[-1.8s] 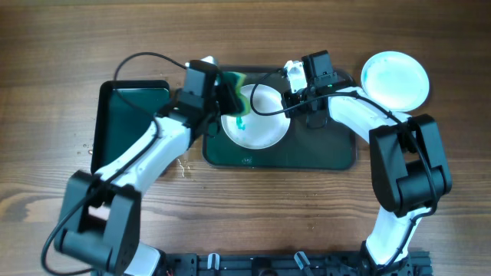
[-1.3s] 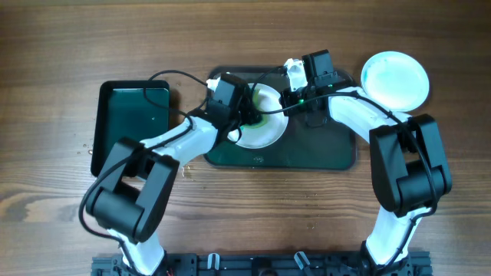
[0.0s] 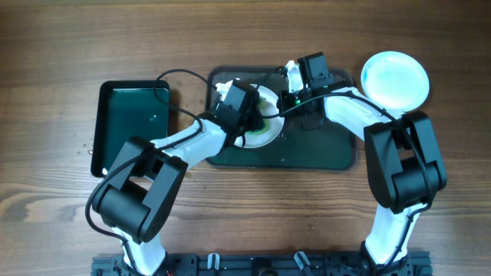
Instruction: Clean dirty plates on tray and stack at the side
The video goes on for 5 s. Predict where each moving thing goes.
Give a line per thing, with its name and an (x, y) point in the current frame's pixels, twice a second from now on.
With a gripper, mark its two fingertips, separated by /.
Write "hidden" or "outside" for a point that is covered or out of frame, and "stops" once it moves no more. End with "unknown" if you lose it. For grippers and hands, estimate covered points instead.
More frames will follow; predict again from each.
white plate: (252, 116) (250, 116) (252, 114) (257, 103) (261, 85) (265, 74) (271, 74) (270, 72) (266, 77) (318, 67) (391, 69)
green and yellow sponge: (256, 117) (242, 127) (213, 109) (152, 106) (144, 122) (144, 125) stops
left gripper: (255, 110)/(259, 126) (241, 117)/(242, 133) (214, 100)/(213, 120) (151, 98)/(155, 114) (142, 114)/(147, 129) stops
right gripper: (278, 103)/(282, 107) (276, 103)/(281, 107) (279, 103)/(284, 107) (274, 103)/(279, 107) (271, 78)/(277, 73) (260, 63)/(266, 56) (261, 62)/(266, 55) (262, 60)/(267, 53) (265, 67)/(271, 61) (343, 69)/(348, 74) (418, 84)/(422, 89)

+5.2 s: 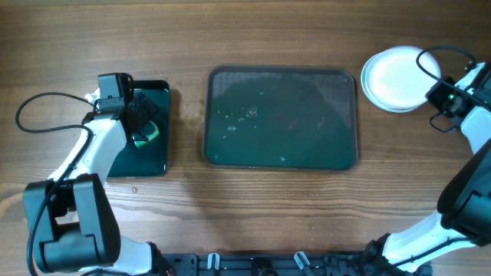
right gripper: (428, 93)/(432, 97) (418, 90)/(423, 100) (390, 82)/(397, 102) (366, 76)/(376, 103) (362, 85)/(376, 108) (358, 105)/(385, 116) (355, 125)/(393, 125) (354, 138)/(398, 132) (355, 139)/(399, 136) stops

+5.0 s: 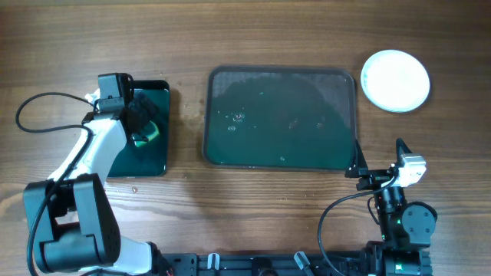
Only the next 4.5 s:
left gripper: (144, 117)/(147, 132) (134, 124)/(159, 130) (126, 140)/(169, 140) (125, 144)/(170, 142) (128, 146)/(173, 146) (126, 146)/(172, 146) (123, 147)/(170, 146) (121, 147)/(168, 146) stops

